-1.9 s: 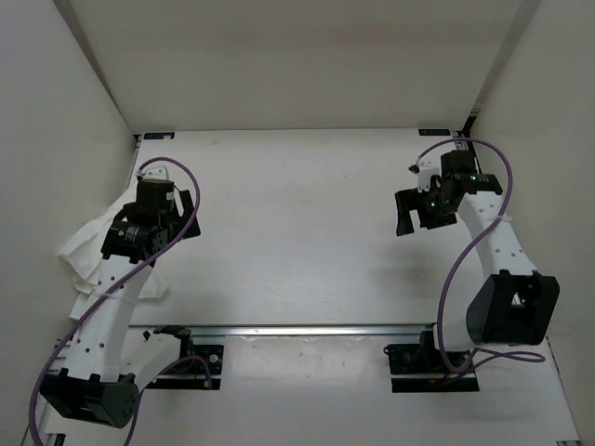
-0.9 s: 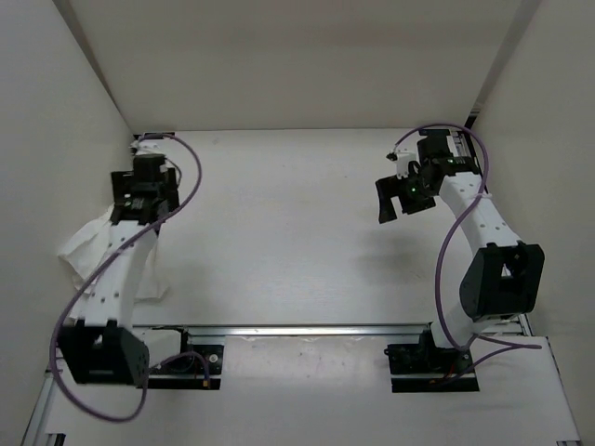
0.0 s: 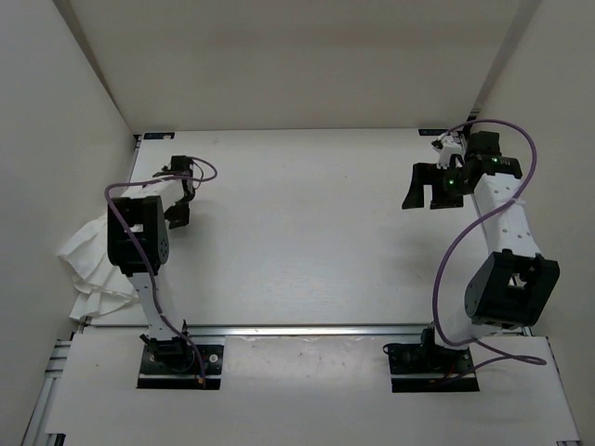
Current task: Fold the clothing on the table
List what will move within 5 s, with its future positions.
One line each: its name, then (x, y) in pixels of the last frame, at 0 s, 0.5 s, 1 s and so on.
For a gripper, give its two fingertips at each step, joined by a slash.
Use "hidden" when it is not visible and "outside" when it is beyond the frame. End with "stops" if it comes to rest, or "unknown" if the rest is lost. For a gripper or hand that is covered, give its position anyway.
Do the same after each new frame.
white pleated skirt: (113, 256) (113, 256) (245, 195) (305, 200) (280, 276) (280, 276) (280, 276) (280, 276) (280, 276) (281, 271) (284, 250)
robot's left gripper: (140, 222)/(168, 227) (142, 221)/(142, 221) (205, 164)/(205, 164) (209, 177)/(236, 167) (211, 213)/(239, 202) (149, 231)/(162, 203) (164, 259)/(177, 231) (177, 273)/(192, 246) (180, 275)/(196, 248) (186, 280)/(202, 254) (193, 274)/(205, 248)
robot's right gripper: (403, 206)/(429, 206) (415, 208)/(442, 211) (404, 212)/(429, 216) (409, 207)/(435, 212) (379, 219)/(402, 212) (298, 220)/(307, 196) (252, 269)/(253, 239) (246, 228)/(254, 207) (245, 246)/(252, 226) (252, 229)/(252, 229) (274, 176)/(274, 176)

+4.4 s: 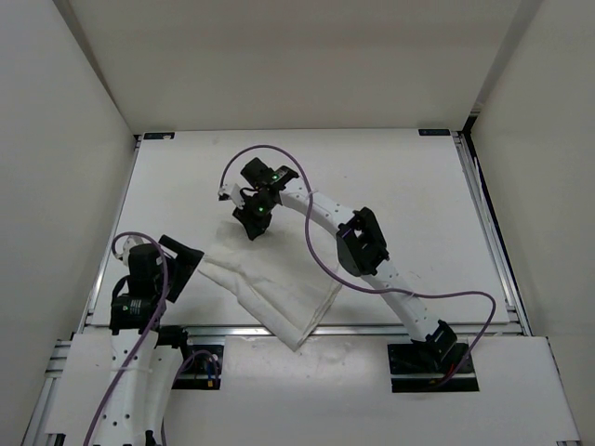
white pleated skirt: (280, 276) (283, 256) (287, 235) (290, 215) (296, 209) (297, 209) (297, 209) (299, 205) (301, 201) (303, 197) (309, 192)
robot's left gripper: (185, 279)/(201, 253) (191, 276)/(204, 250) (195, 264)/(204, 238) (195, 259)/(201, 234) (196, 257)/(201, 232) (241, 215)/(252, 194) (282, 191)/(291, 169) (278, 193)/(287, 171) (280, 190)/(284, 178) (283, 191)/(283, 191) (253, 166)/(253, 166)
robot's right gripper: (251, 238)/(252, 234) (266, 193)/(266, 193) (251, 166)/(251, 166) (303, 170)/(318, 157) (302, 194)/(317, 182) (303, 184)/(315, 171) (304, 186)/(312, 177) (297, 191)/(309, 177) (302, 196)/(315, 181) (311, 176)/(311, 175) (340, 152)/(340, 152)

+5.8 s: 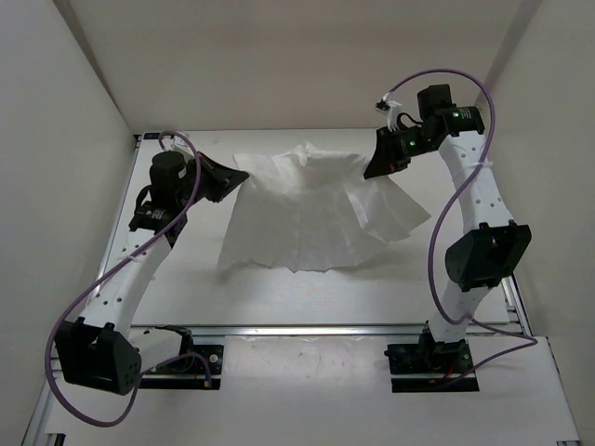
white pleated skirt: (314, 212) (325, 191) (322, 186) (324, 194) (323, 169) (326, 184) (323, 203) (323, 203) (323, 203) (323, 203) (333, 220)
robot's left gripper: (246, 174)/(246, 174) (258, 160)/(258, 160) (256, 152)/(256, 152) (265, 158)/(265, 158) (283, 91)/(283, 91) (235, 196)/(248, 186) (248, 205)/(265, 191) (240, 232)/(259, 217) (234, 247)/(253, 232) (232, 234)/(250, 219) (225, 226)/(243, 211)
robot's right gripper: (365, 175)/(365, 175) (378, 155)/(378, 155) (377, 161)/(377, 161) (372, 158)/(372, 158) (374, 128)/(374, 128) (373, 229)/(388, 209) (344, 170)/(360, 156) (294, 198)/(307, 181) (294, 210)/(308, 193) (301, 223)/(308, 211) (328, 216)/(328, 216)

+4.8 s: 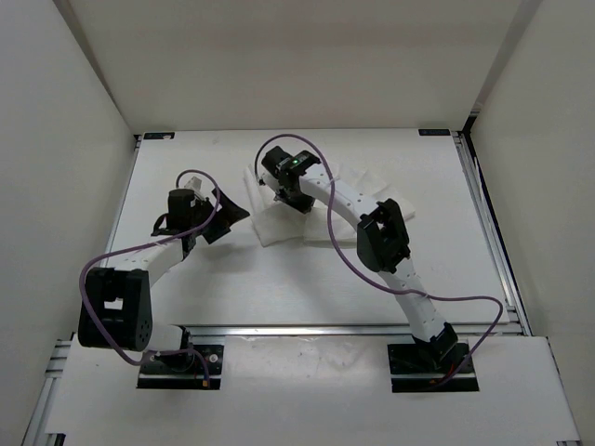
white pleated skirt: (323, 203) (347, 241) (349, 244) (349, 244) (349, 244) (349, 244) (348, 241) (348, 237) (347, 233) (342, 231) (337, 232)
robot's left gripper: (229, 228)/(247, 213) (226, 212)/(242, 197) (271, 215)/(288, 205) (271, 281)/(287, 269) (282, 296)/(300, 288) (293, 292)/(303, 288) (298, 277)/(298, 277) (289, 264)/(289, 264) (287, 262)/(287, 262) (286, 264)/(286, 264) (280, 253)/(280, 253)
robot's right gripper: (311, 210)/(311, 210) (349, 270)/(357, 240) (380, 255)/(400, 242) (387, 267)/(405, 271) (394, 272)/(417, 284) (387, 282)/(411, 296) (390, 282)/(414, 298) (379, 285)/(401, 301) (378, 289)/(388, 299) (391, 278)/(391, 278) (398, 261)/(398, 261)

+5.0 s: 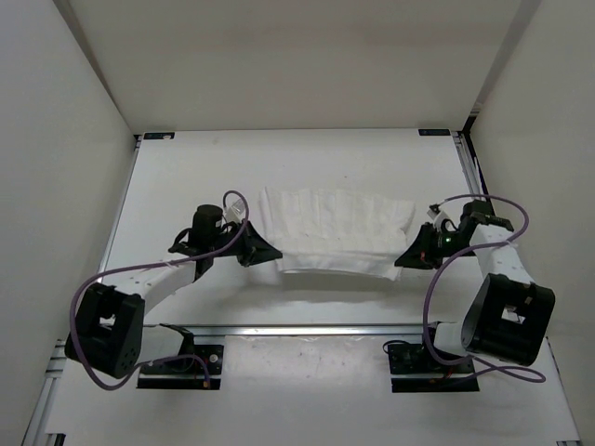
white pleated skirt: (337, 232) (337, 217) (337, 208) (337, 202) (337, 202) (337, 202) (337, 202) (338, 201) (338, 192) stops
robot's left gripper: (280, 254)/(280, 254) (282, 227)/(282, 227) (278, 204)/(283, 182) (275, 189)/(281, 168) (285, 209)/(296, 189) (279, 216)/(290, 196) (276, 212)/(285, 192) (270, 215)/(278, 194) (271, 218)/(278, 197) (270, 216)/(278, 195) (277, 189)/(286, 170)
robot's right gripper: (397, 264)/(397, 264) (402, 223)/(402, 223) (396, 172)/(414, 180) (383, 199)/(406, 193) (373, 218)/(386, 194) (356, 212)/(363, 188) (356, 229)/(360, 204) (352, 209)/(353, 204) (361, 158)/(361, 157) (389, 176)/(405, 165) (369, 156)/(388, 149)

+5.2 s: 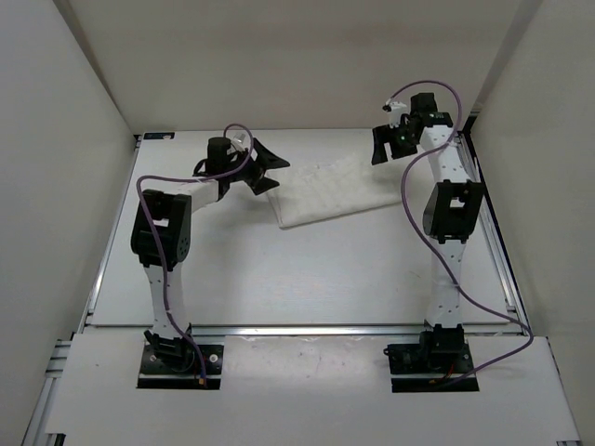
white pleated skirt: (338, 190) (338, 190) (338, 190) (338, 190) (334, 192) (331, 194) (327, 197) (320, 203) (305, 209) (290, 214) (282, 217)
robot's left gripper: (279, 184)/(289, 165) (296, 178)/(307, 160) (325, 183)/(338, 166) (309, 191)/(323, 175) (299, 200)/(314, 183) (290, 208)/(304, 190) (311, 194)/(323, 175) (332, 212)/(346, 193) (334, 220)/(347, 200) (232, 208)/(237, 182) (239, 243)/(249, 218)
robot's right gripper: (372, 163)/(392, 158) (375, 174)/(393, 173) (398, 187)/(408, 205) (386, 192)/(396, 214) (382, 178)/(394, 195) (385, 190)/(385, 190) (382, 195)/(382, 195) (376, 204)/(376, 204) (355, 187)/(355, 187) (311, 195)/(311, 195) (310, 197)/(310, 197)

